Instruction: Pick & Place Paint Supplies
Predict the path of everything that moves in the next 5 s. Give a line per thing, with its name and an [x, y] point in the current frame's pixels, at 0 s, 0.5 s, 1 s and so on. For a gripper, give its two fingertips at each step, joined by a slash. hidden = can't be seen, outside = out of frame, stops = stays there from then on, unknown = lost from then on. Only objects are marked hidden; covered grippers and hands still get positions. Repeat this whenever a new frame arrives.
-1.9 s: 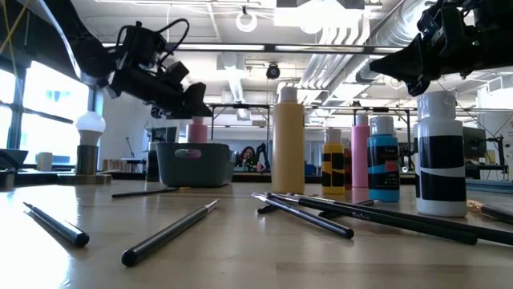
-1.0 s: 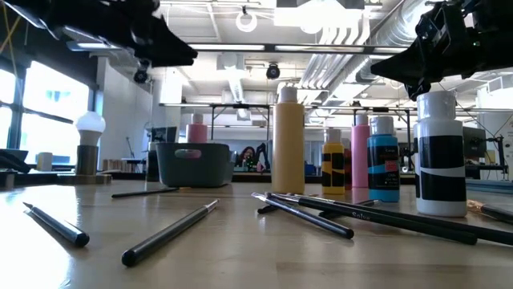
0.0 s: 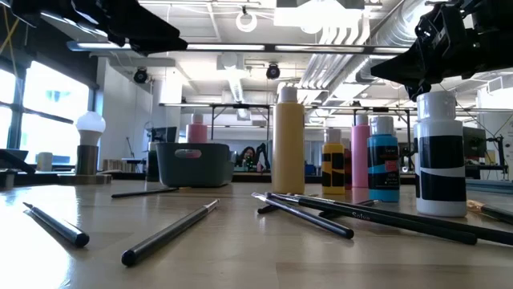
robot's left gripper: [189, 45]/[182, 35] [196, 32]/[190, 19] [228, 62]/[230, 50] [256, 78]/[257, 68] [280, 88]/[285, 79] [279, 99]/[285, 90] [282, 94]/[286, 83] [286, 105]/[291, 95] [289, 102]/[294, 92] [302, 109]/[308, 99] [302, 109]/[308, 99]

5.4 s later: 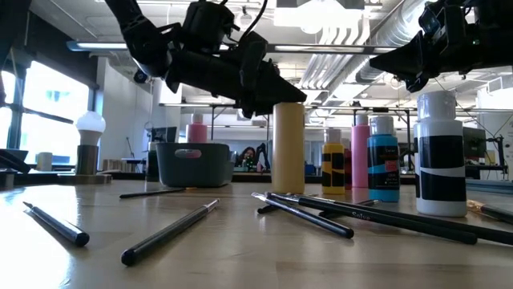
robot's left gripper: [302, 107]/[307, 99] [302, 107]/[306, 101] [302, 106]/[306, 100] [300, 95]/[304, 88] [292, 77]/[295, 70] [287, 89]/[290, 83] [289, 87]/[290, 81] [282, 77]/[284, 72] [276, 91]/[278, 86] [276, 91]/[278, 87] [274, 96]/[276, 90]

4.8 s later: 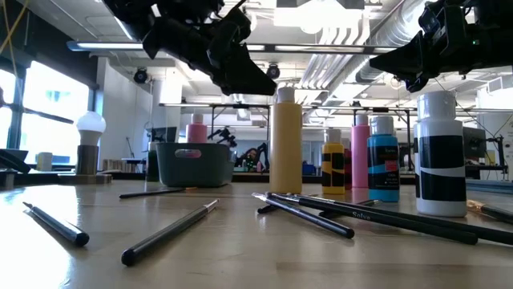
tall tan paint bottle: [285, 142] [285, 142] [285, 142] [285, 142] [285, 142] [285, 142] [285, 142] [285, 141] [285, 140] [277, 110] [242, 75]
robot's left gripper: [275, 93]/[277, 89] [280, 85]/[283, 74] [292, 97]/[297, 86] [296, 104]/[302, 94] [296, 103]/[302, 94] [296, 103]/[300, 97] [297, 102]/[300, 98] [297, 103]/[299, 99] [297, 97]/[300, 93] [284, 69]/[286, 64] [248, 38]/[253, 37]

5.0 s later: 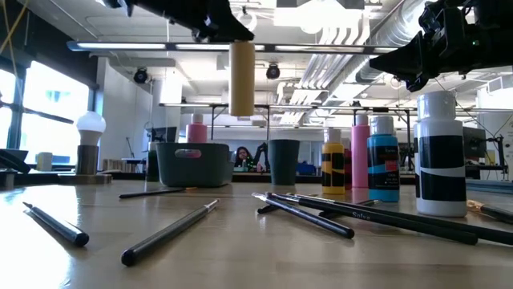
tall tan paint bottle: [242, 75] [223, 95] [220, 117] [221, 136] [221, 147] stops
robot's left gripper: [248, 38]/[253, 37] [232, 65]/[238, 65] [230, 90]/[237, 90] [229, 109]/[236, 110] [229, 118]/[236, 119] [227, 123]/[234, 123] [226, 124]/[234, 124] [221, 125]/[232, 125] [217, 125]/[234, 126] [218, 125]/[235, 125] [225, 117]/[241, 117]

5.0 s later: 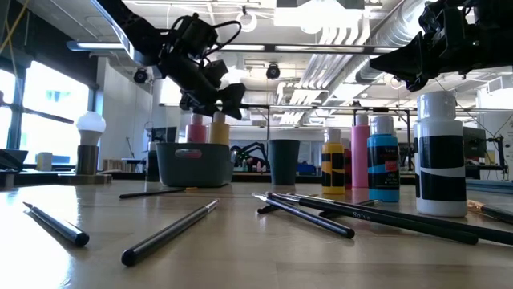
robot's left gripper: [225, 117]/[241, 117] [229, 101]/[245, 98] [232, 99]/[246, 94] [233, 87]/[245, 80] [221, 61]/[234, 61] [223, 69]/[226, 69] [221, 79]/[221, 79] [225, 80]/[225, 80] [202, 68]/[202, 68] [194, 87]/[194, 87] [192, 89]/[192, 89]
robot's right gripper: [370, 64]/[370, 64] [370, 63]/[370, 64] [370, 64]/[370, 64] [370, 63]/[370, 63] [369, 68]/[369, 68] [369, 69]/[369, 69] [369, 71]/[369, 71] [373, 78]/[373, 78] [375, 85]/[375, 85] [373, 84]/[373, 84] [371, 82]/[371, 82]

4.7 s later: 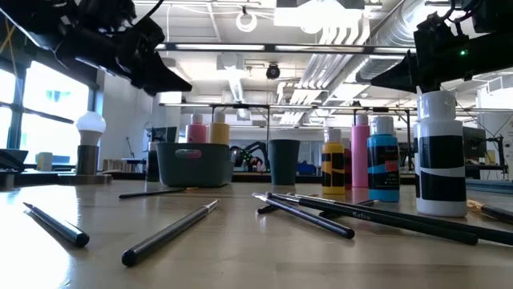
robot's left gripper: [192, 88]/[192, 88] [192, 89]/[192, 89] [193, 88]/[193, 87] [192, 88]/[192, 88] [196, 82]/[196, 82] [201, 108]/[201, 108] [207, 139]/[207, 139] [202, 144]/[203, 144] [210, 143]/[211, 143] [195, 161]/[204, 161] [189, 165]/[209, 166]
robot's right gripper: [371, 82]/[371, 82] [371, 82]/[371, 82] [371, 82]/[371, 82] [371, 78]/[371, 78] [370, 69]/[370, 69] stops

